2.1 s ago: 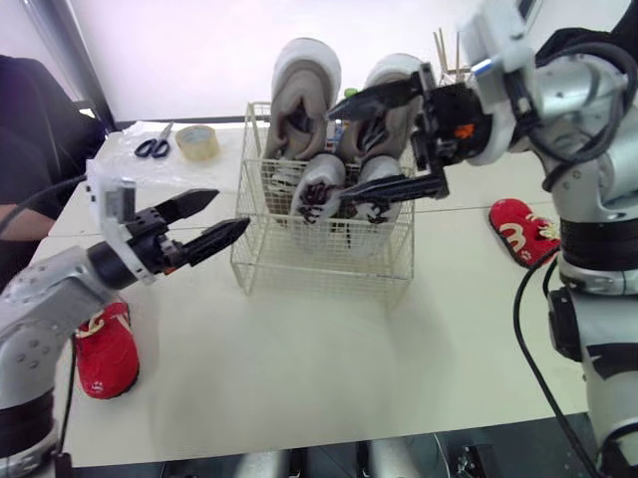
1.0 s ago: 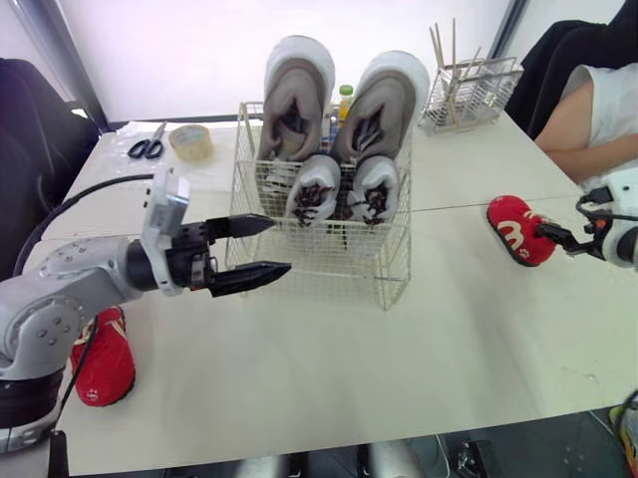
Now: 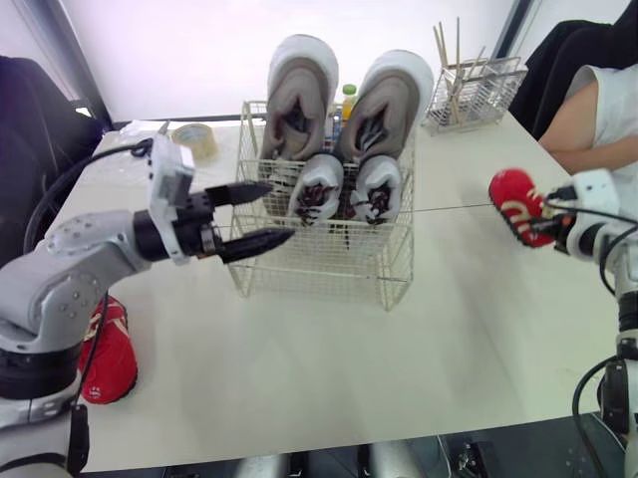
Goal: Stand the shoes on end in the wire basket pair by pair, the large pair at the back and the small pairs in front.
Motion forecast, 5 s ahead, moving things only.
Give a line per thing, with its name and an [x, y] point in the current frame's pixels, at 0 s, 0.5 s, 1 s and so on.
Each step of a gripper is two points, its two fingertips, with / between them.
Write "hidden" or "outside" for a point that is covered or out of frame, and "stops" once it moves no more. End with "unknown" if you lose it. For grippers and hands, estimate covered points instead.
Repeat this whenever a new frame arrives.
small red shoe: [523, 207] [543, 4] [321, 88] [314, 104] [317, 91] [343, 73] [361, 101] [379, 128] [392, 174] [401, 231] [402, 237]
left gripper: [274, 187]/[296, 231] [249, 84]/[272, 105] [253, 70]/[278, 94] [253, 90]/[270, 96] [247, 99]/[262, 92] [264, 92]/[278, 86] [259, 129]/[275, 135] [254, 166]/[272, 183] [241, 185]/[260, 208] [221, 192]/[243, 218] [217, 190]/[241, 216]
right gripper: [538, 202]/[522, 223] [528, 0]/[513, 3] [392, 85]/[383, 118] [374, 76]/[377, 136] [459, 58]/[446, 86] [399, 101]/[390, 100] [399, 110]/[388, 113] [399, 118]/[387, 125] [394, 148]/[397, 167] [386, 193]/[414, 229] [387, 206]/[414, 247]

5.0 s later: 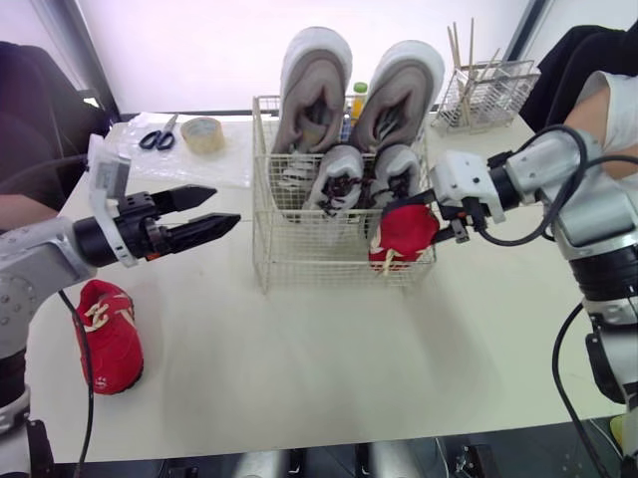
small red shoe: [402, 237] [386, 234] [362, 237] [362, 237] [362, 237] [362, 237] [362, 237] [366, 237] [370, 236] [375, 236] [379, 236]
small red shoe: [103, 345] [103, 345] [103, 345] [103, 345] [103, 345] [106, 318] [123, 183] [192, 182] [261, 181] [296, 189] [314, 202]
left gripper: [217, 190]/[241, 216] [215, 194]/[239, 220] [152, 214]/[185, 237] [79, 280]/[98, 278] [75, 303]/[84, 306] [87, 284]/[92, 303] [100, 136]/[112, 191] [165, 139]/[181, 173] [230, 142]/[251, 155] [272, 150]/[287, 170] [298, 161]/[306, 192]
right gripper: [387, 206]/[414, 247] [401, 194]/[413, 248] [390, 111]/[405, 188] [346, 120]/[375, 204] [340, 120]/[368, 205] [345, 117]/[369, 200] [353, 116]/[372, 191] [347, 112]/[365, 189] [341, 109]/[359, 188] [347, 113]/[362, 191] [352, 116]/[365, 193]

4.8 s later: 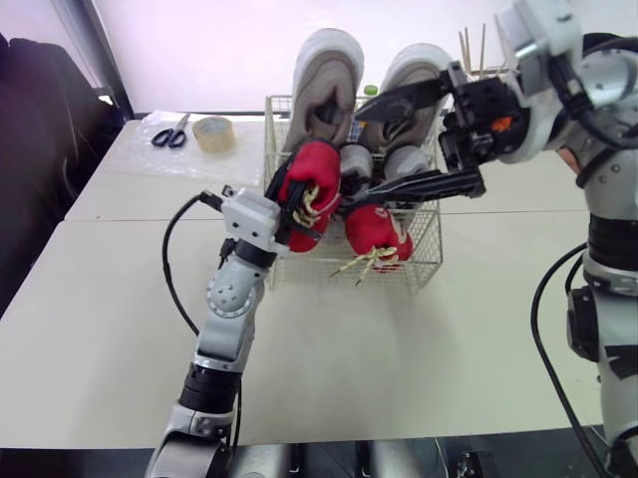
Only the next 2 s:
small red shoe: [379, 236] [379, 236] [379, 236] [371, 236] [365, 236]
small red shoe: [311, 195] [317, 213] [322, 231] [312, 232] [305, 231]
left gripper: [294, 156]/[303, 184] [293, 172]/[314, 209] [285, 189]/[327, 236] [281, 202]/[307, 251] [218, 190]/[250, 234]

